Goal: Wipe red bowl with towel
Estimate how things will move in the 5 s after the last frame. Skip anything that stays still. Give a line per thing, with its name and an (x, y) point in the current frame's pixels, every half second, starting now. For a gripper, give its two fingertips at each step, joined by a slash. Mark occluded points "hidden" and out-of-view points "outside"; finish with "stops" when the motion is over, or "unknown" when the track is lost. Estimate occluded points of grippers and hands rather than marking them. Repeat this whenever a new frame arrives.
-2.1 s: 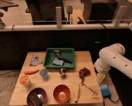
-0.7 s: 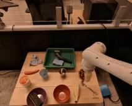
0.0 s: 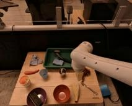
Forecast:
robot gripper: (79, 81)/(76, 69) (73, 80)/(69, 69) (68, 79)/(64, 68) (65, 79)/(60, 67) (62, 78)/(57, 67) (60, 77)/(54, 66) (58, 77)/(52, 66) (56, 76)/(50, 65) (55, 75)/(48, 64) (54, 74)/(47, 64) (52, 73)/(45, 63)

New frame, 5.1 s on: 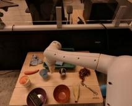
robot gripper: (52, 73)/(45, 63) (51, 72)/(44, 62) (49, 71)/(42, 61) (48, 70)/(41, 60) (47, 69)/(40, 59) (46, 69)/(39, 59) (45, 68)/(38, 58) (45, 68)/(37, 58) (44, 68)/(36, 58) (44, 67)/(36, 58) (42, 65)/(34, 56)

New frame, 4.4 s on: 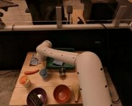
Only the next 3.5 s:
robot gripper: (44, 68)/(36, 58) (42, 65)/(34, 57) (41, 63)/(33, 55) (37, 66)/(34, 57) (37, 66)/(34, 57) (39, 67)/(36, 58) (40, 69)/(37, 59) (41, 69)/(38, 60)

